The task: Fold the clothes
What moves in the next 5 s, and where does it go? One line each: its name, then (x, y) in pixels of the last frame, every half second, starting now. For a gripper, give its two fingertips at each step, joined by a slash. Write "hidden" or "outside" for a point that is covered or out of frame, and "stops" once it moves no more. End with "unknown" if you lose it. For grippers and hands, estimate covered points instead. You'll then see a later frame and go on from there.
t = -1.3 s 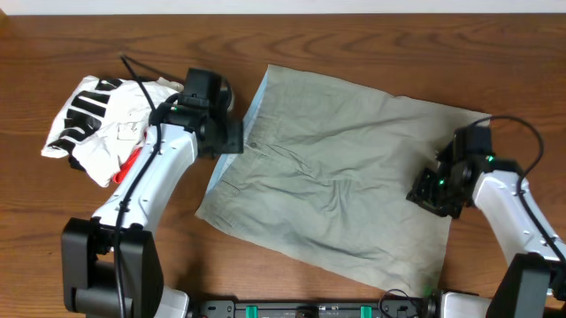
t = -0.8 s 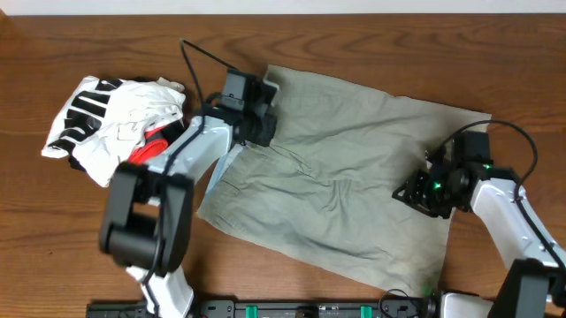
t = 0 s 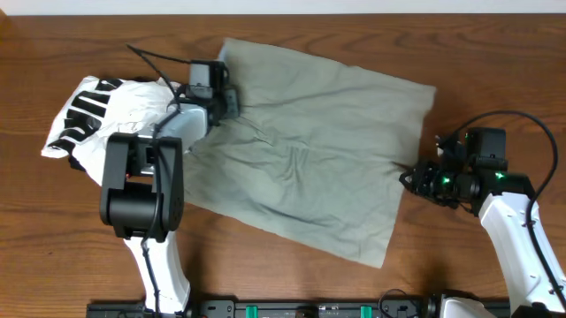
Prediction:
khaki shorts: (301, 148) (315, 151) (328, 153) (340, 155) stops
robot's left gripper: (225, 102)/(228, 102) (215, 110)/(232, 108) (196, 101)/(221, 98) (194, 135)/(221, 132) (191, 184)/(218, 182) (203, 237)/(227, 229) (209, 221)/(230, 211) (218, 221)/(219, 221) stops
robot's right gripper: (402, 175)/(414, 181) (384, 182)/(391, 186) (421, 183)/(426, 185) (459, 168)/(466, 173) (422, 170)/(434, 178) (421, 179)/(436, 187) (421, 181)/(437, 189) (426, 190)/(446, 201) (421, 231)/(443, 249) (429, 238)/(452, 263) (435, 242)/(435, 242)

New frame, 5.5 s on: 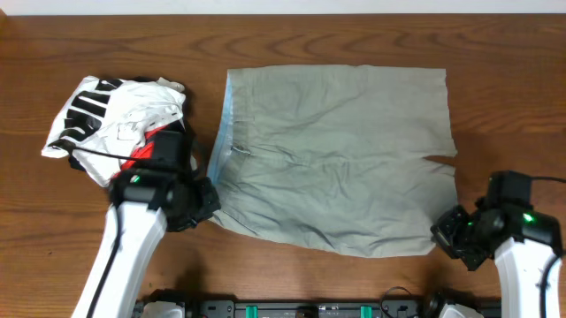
khaki shorts: (336, 159) (332, 150) (328, 141) (325, 136) stops
robot's left gripper: (210, 208)/(211, 208) (195, 164)/(196, 164) (206, 121)/(207, 120) (211, 113)/(212, 113) (192, 116)/(210, 110) (221, 134)/(231, 133) (239, 147)/(246, 147) (234, 156)/(241, 156) (227, 134)/(238, 136) (238, 112)/(254, 114) (232, 121)/(245, 123)
robot's right gripper: (435, 238)/(435, 238) (458, 191)/(458, 191) (443, 103)/(443, 103) (413, 96)/(413, 96) (418, 96)/(423, 101) (405, 116)/(407, 117) (365, 151)/(367, 152) (426, 173)/(426, 173) (426, 111)/(426, 111) (353, 107)/(353, 107) (382, 104)/(382, 104)

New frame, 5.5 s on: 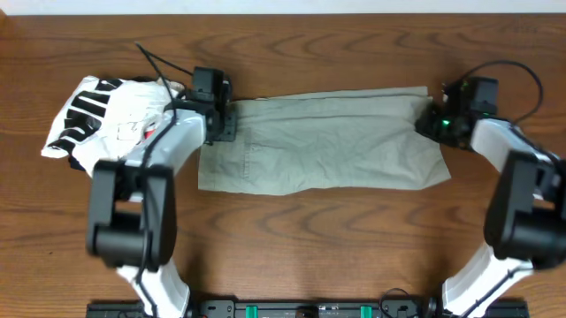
khaki shorts: (324, 142) (324, 142) (325, 144) (327, 147) (328, 148) (328, 148) (329, 148) (336, 148) (349, 151) (363, 153) (371, 155)
robot's left gripper: (209, 124)/(228, 126) (228, 145)/(247, 147) (232, 182)/(250, 184) (222, 185)/(238, 186) (197, 167)/(222, 167) (191, 183)/(222, 175) (202, 184)/(232, 177) (210, 176)/(242, 171) (219, 159)/(250, 151) (229, 155)/(255, 155) (251, 154)/(269, 159)
robot's right gripper: (418, 123)/(419, 124) (380, 135)/(381, 136) (370, 175)/(370, 175) (422, 186)/(422, 186) (455, 180)/(457, 181) (424, 146)/(434, 151) (373, 149)/(373, 149) (417, 150)/(417, 150) (422, 159)/(423, 159) (411, 155)/(427, 163) (391, 140)/(409, 146)

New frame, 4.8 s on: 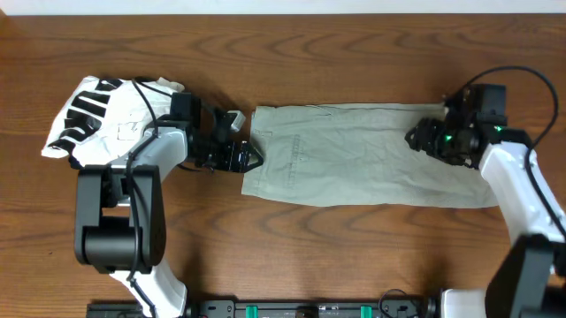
khaki shorts: (371, 155) (371, 155) (371, 155) (371, 155) (348, 156) (324, 156) (319, 150) (306, 154) (287, 148) (295, 148) (326, 152)
robot's left gripper: (242, 158)/(263, 162) (259, 155)/(271, 157) (265, 156)/(276, 155) (270, 155)/(279, 153) (271, 165)/(271, 165) (223, 148)/(224, 148) (257, 135)/(258, 135) (229, 146)/(230, 146) (209, 124)/(210, 124) (263, 133)/(264, 133) (307, 132)/(308, 132)
robot's right gripper: (406, 136)/(427, 145) (361, 143)/(376, 145) (339, 163)/(350, 164) (339, 162)/(349, 164) (339, 166)/(348, 167) (367, 138)/(378, 140) (404, 144)/(415, 147) (437, 146)/(449, 153) stops

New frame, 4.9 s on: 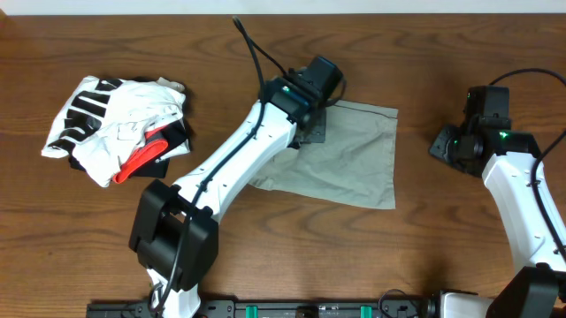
khaki shorts: (325, 152) (331, 153) (333, 154) stops
robot's left gripper: (303, 130)/(304, 130) (311, 135)/(312, 135) (311, 135)/(312, 135) (320, 144)/(323, 144) (324, 153)/(344, 157) (311, 135)/(320, 136) (339, 167)/(344, 169) (345, 144)/(356, 147) (325, 158)/(344, 165) (329, 172)/(336, 176) (337, 197)/(344, 200)
robot's right gripper: (437, 146)/(449, 153) (416, 145)/(419, 146) (390, 157)/(392, 158) (393, 160)/(395, 161) stops

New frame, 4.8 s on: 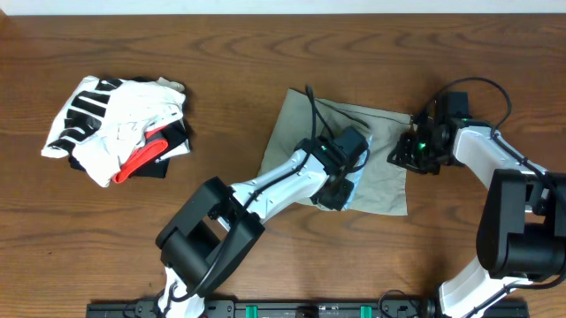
khaki shorts: (336, 155) (336, 155) (336, 155) (335, 156) (333, 159) (333, 159) (332, 159) (354, 153) (380, 145) (358, 144) (337, 143)
robot's left gripper: (333, 196)/(339, 199) (330, 165)/(346, 173) (293, 124)/(315, 136) (284, 142)/(298, 149) (265, 149)/(280, 152) (260, 140)/(286, 143) (262, 126)/(290, 129) (262, 128)/(290, 131) (261, 128)/(289, 132) (270, 131)/(297, 132) (299, 127)/(310, 123)
robot's right gripper: (390, 160)/(398, 163) (389, 159)/(399, 163) (389, 160)/(399, 164) (388, 160)/(399, 165) (401, 162)/(418, 170) (408, 159)/(425, 167) (380, 160)/(388, 164) (404, 158)/(404, 158) (413, 121)/(413, 121) (362, 133)/(362, 133) (381, 132)/(381, 132)

